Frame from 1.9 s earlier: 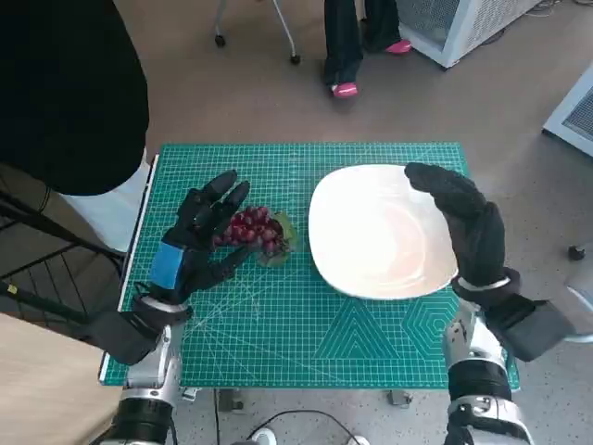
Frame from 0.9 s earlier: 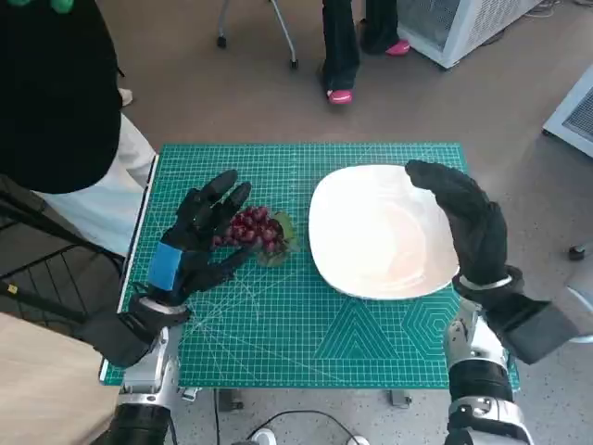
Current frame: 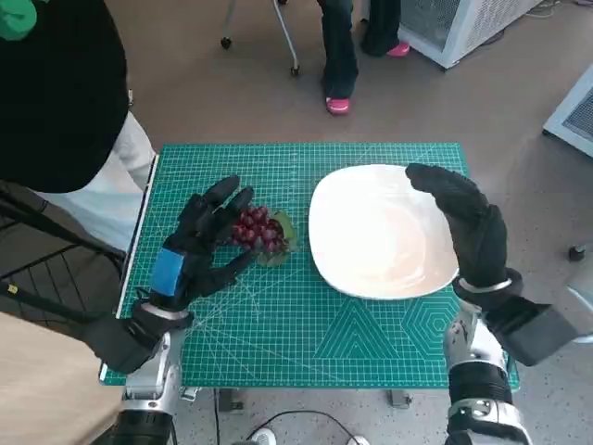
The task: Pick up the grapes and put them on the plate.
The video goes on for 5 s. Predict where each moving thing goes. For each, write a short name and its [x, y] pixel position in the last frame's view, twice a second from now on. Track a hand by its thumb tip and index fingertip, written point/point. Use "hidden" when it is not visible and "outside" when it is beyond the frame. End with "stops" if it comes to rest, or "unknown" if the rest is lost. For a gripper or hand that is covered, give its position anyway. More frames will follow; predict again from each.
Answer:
left black-gloved robot hand: [257, 249]/[250, 190] [251, 251]/[246, 189] [247, 247]/[231, 166] [242, 237]/[246, 149] [248, 250]/[270, 160] [247, 251]/[265, 169] [245, 252]/[260, 177] [243, 253]/[254, 187] [242, 253]/[253, 196] [246, 251]/[261, 195] [250, 251]/[267, 195]
right black-gloved robot hand: [494, 208]/[409, 170] [495, 208]/[408, 170] [495, 210]/[408, 171] [493, 209]/[406, 172] [497, 209]/[409, 171] [498, 208]/[410, 170] [500, 208]/[412, 168] [501, 207]/[414, 167] [504, 207]/[416, 167] stops

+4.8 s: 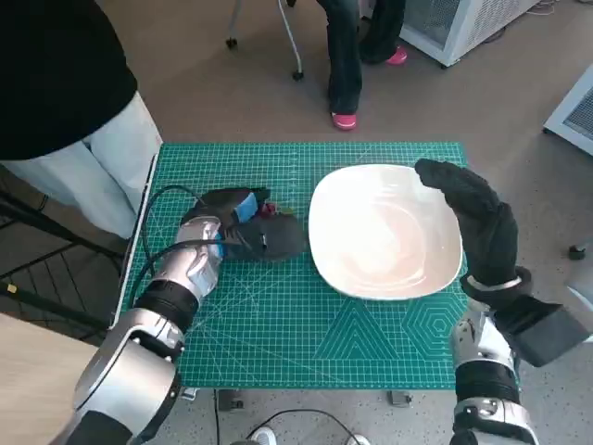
bunch of red grapes: [247, 231] [247, 234] [245, 237] [245, 237] [245, 238] [242, 221] [236, 192] [237, 194] [286, 197] [341, 207] [380, 220]
left black-gloved robot hand: [250, 249]/[268, 193] [250, 253]/[266, 199] [249, 253]/[264, 202] [248, 252]/[263, 203] [247, 251]/[261, 204] [244, 233]/[256, 185] [239, 204]/[253, 154] [239, 206]/[252, 154] [288, 209]/[300, 156] [344, 222]/[360, 166] [386, 238]/[404, 178]
right black-gloved robot hand: [506, 206]/[418, 165] [507, 205]/[419, 165] [508, 206]/[419, 166] [508, 206]/[419, 166] [508, 207]/[420, 166] [507, 206]/[419, 166] [505, 204]/[417, 164] [505, 203]/[416, 163] [508, 201]/[418, 162] [523, 207]/[431, 163] [540, 214]/[446, 164]

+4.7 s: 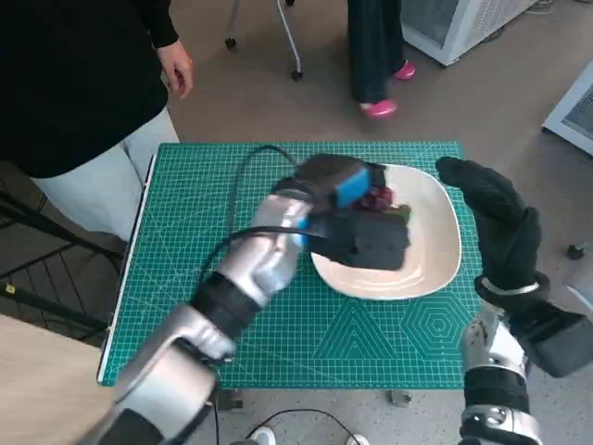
bunch of red grapes: [363, 214] [392, 224] [387, 230] [382, 234] [377, 236] stops
left black-gloved robot hand: [368, 230]/[384, 173] [397, 244]/[418, 182] [395, 251]/[418, 187] [388, 261]/[418, 191] [383, 271]/[419, 192] [382, 269]/[417, 178] [367, 230]/[392, 151] [353, 191]/[366, 125] [328, 169]/[335, 111] [286, 175]/[296, 116] [250, 186]/[259, 123]
right black-gloved robot hand: [532, 210]/[438, 164] [546, 217]/[450, 164] [549, 218]/[454, 164] [548, 216]/[453, 164] [546, 215]/[452, 163] [542, 214]/[449, 164] [534, 208]/[441, 161] [525, 202]/[433, 158] [519, 196]/[427, 155] [516, 191]/[425, 151] [511, 189]/[420, 150]

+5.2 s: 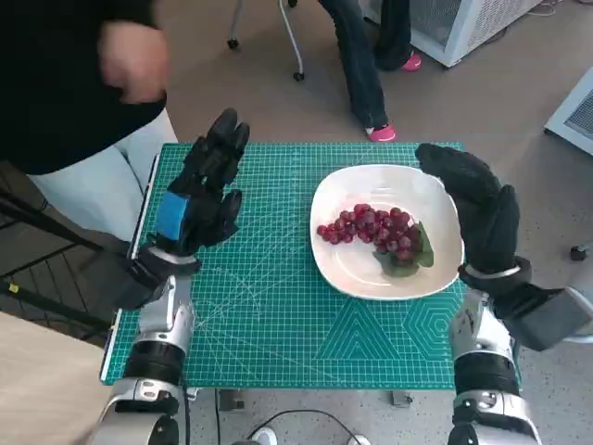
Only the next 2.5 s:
left black-gloved robot hand: [237, 193]/[245, 126] [233, 209]/[242, 141] [224, 218]/[232, 150] [220, 225]/[228, 153] [225, 232]/[224, 158] [231, 231]/[221, 157]

